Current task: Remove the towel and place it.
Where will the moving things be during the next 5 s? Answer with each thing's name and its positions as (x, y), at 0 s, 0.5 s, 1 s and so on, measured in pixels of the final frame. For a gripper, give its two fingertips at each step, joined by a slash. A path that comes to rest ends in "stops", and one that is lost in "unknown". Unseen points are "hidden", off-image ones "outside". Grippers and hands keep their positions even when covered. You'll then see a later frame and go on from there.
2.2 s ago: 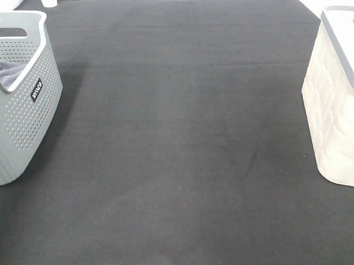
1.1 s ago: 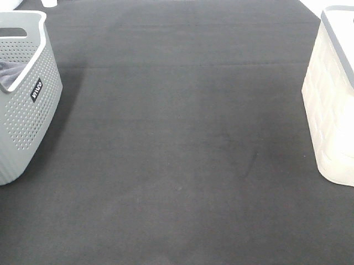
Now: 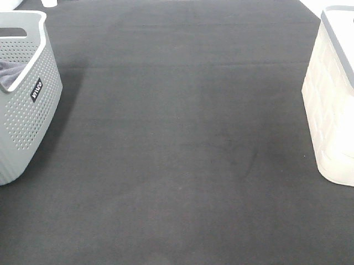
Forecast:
grey-purple towel: (10, 73) (10, 73) (8, 72) (9, 66) (9, 62) (14, 50) (72, 42) (142, 59) (155, 79) (157, 75) (164, 72)
right gripper: outside outside outside outside outside outside (336, 122)/(350, 106) (302, 86)/(328, 57) (278, 72)/(298, 46) (194, 97)/(219, 66) (139, 104)/(169, 72)

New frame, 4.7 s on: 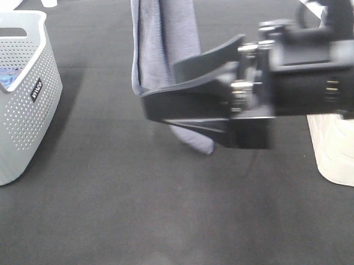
grey-purple towel: (170, 75) (158, 70) (160, 69) (165, 69) (158, 69) (161, 69) (160, 69) (160, 71) (162, 77) (172, 87) (181, 75)
right gripper: (143, 106)/(173, 73) (136, 102)/(165, 71) (128, 97)/(156, 68) (124, 95)/(151, 70) (132, 100)/(156, 79) (130, 93)/(150, 79) (128, 88)/(143, 80) (139, 94)/(147, 89) (162, 110)/(166, 106) (213, 115)/(217, 112) (242, 70)/(246, 67)

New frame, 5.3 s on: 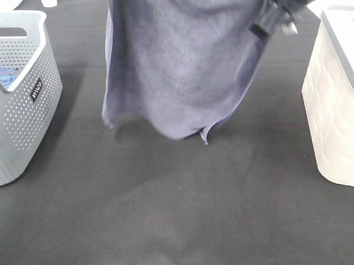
grey-purple towel: (180, 62) (181, 46) (180, 36) (184, 46) (177, 82) (173, 97) (170, 115) (170, 129) (169, 134) (167, 137) (167, 139)
left gripper: outside outside outside (117, 35)/(114, 33) (111, 92)/(108, 90) (104, 122)/(101, 119) (96, 157)/(93, 154) (88, 171)/(85, 168) (83, 177)/(80, 173) (79, 177)/(76, 173) (79, 177)/(75, 173)
right gripper: (254, 32)/(257, 30) (236, 15)/(240, 14) outside (243, 32)/(247, 30) (241, 94)/(244, 92) (243, 129)/(247, 126) (244, 144)/(248, 141) (250, 178)/(255, 174) (251, 188)/(256, 184) (250, 191)/(261, 185) (247, 192)/(272, 184)

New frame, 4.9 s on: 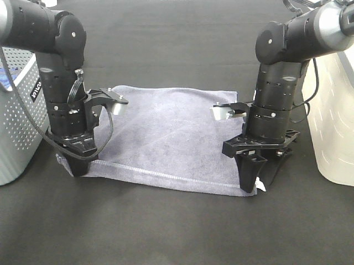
left gripper: (79, 177)/(75, 173) (79, 178)/(76, 174) (81, 181)/(76, 176) (82, 189)/(75, 182) (83, 192)/(74, 183) (88, 203)/(74, 192) (79, 194)/(66, 183) (74, 172)/(58, 160) (66, 154)/(48, 142) stops
right gripper: (247, 192)/(271, 184) (247, 191)/(275, 184) (246, 189)/(277, 183) (249, 157)/(275, 151) (256, 131)/(284, 125) (262, 116)/(291, 110) (266, 115)/(296, 108) (266, 126)/(294, 119) (246, 158)/(262, 155) (227, 180)/(241, 176) (230, 189)/(244, 185)

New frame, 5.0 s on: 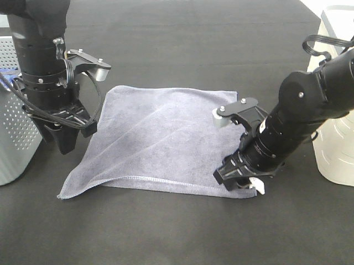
left gripper: (66, 154)/(48, 142) (66, 154)/(48, 142) (65, 153)/(48, 142) (61, 127)/(41, 118) (52, 110)/(32, 102) (49, 108)/(29, 100) (49, 108)/(29, 101) (49, 108)/(30, 101) (50, 109)/(30, 101) (54, 110)/(30, 101) (66, 112)/(32, 102)
right gripper: (230, 189)/(244, 185) (245, 212)/(260, 207) (235, 175)/(253, 171) (189, 170)/(204, 164) (169, 172)/(184, 165) (171, 185)/(188, 175) (178, 192)/(200, 178) (187, 190)/(208, 177) (196, 189)/(216, 176) (206, 183)/(231, 168) (213, 172)/(257, 147)

